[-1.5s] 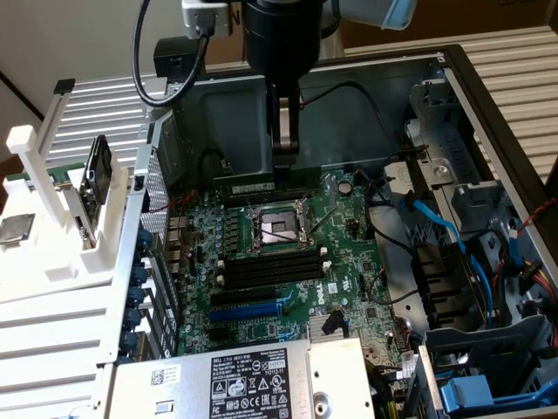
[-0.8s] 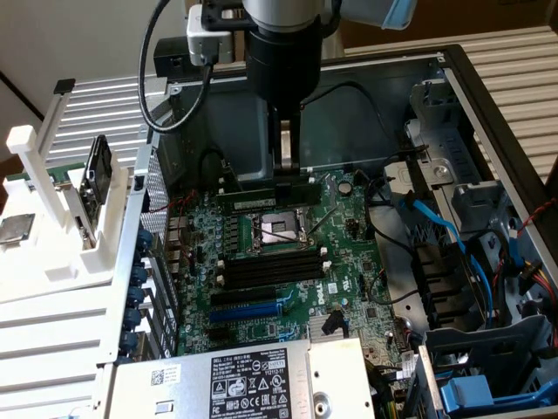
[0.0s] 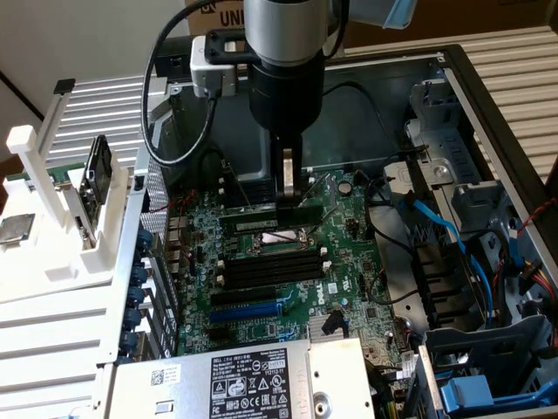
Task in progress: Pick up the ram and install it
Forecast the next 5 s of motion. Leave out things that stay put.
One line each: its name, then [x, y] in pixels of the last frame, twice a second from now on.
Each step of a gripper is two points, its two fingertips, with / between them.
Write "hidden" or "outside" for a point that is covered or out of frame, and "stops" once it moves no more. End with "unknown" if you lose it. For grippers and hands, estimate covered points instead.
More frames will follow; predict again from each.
green RAM stick: [271, 220] [272, 226] [272, 232] [272, 238] [273, 245] [273, 250] [273, 253] stops
black robot gripper: [286, 218]/[286, 215] [287, 224]/[287, 221] [288, 231]/[288, 227] [289, 237]/[289, 233] [290, 243]/[290, 239] [290, 248]/[290, 244] [290, 251]/[290, 248] stops

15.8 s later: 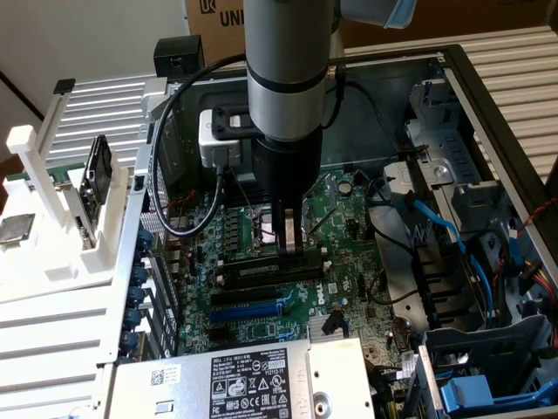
black robot gripper: [288, 265]/[288, 262] [288, 266]/[288, 262] [288, 266]/[288, 263] [288, 267]/[288, 264] [288, 268]/[288, 264] [288, 268]/[288, 265] [288, 270]/[288, 265] [288, 274]/[287, 261] [288, 276]/[286, 256] [288, 275]/[286, 250] [287, 271]/[285, 245]

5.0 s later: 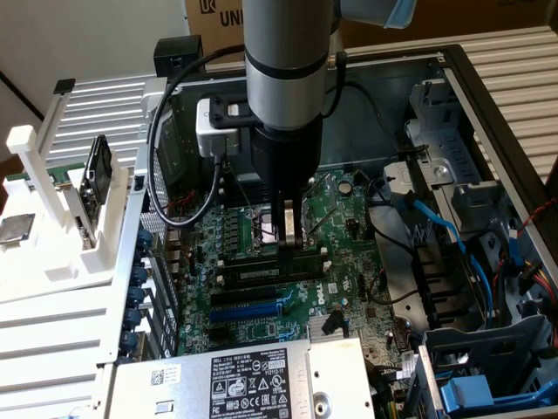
black robot gripper: [287, 271]/[285, 245] [287, 270]/[285, 244] [287, 268]/[285, 245] [286, 261]/[286, 252] [286, 258]/[286, 255] [284, 258]/[284, 255] [282, 259]/[282, 255] [281, 260]/[281, 256] stops

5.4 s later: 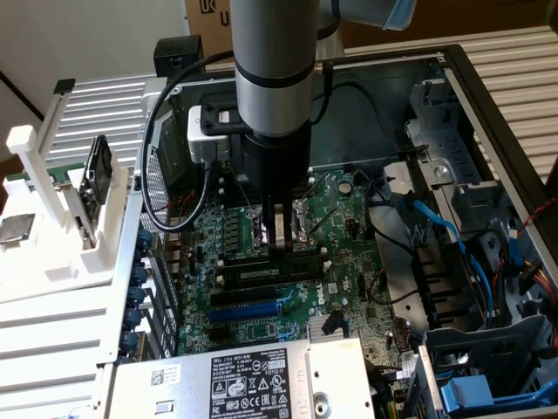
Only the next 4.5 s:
black robot gripper: [277, 262]/[277, 259] [277, 262]/[277, 260] [277, 264]/[277, 261] [277, 264]/[277, 261] [277, 264]/[277, 261] [277, 265]/[277, 262] [277, 265]/[277, 262] [277, 265]/[277, 263] [277, 258]/[277, 255] [276, 249]/[276, 246]

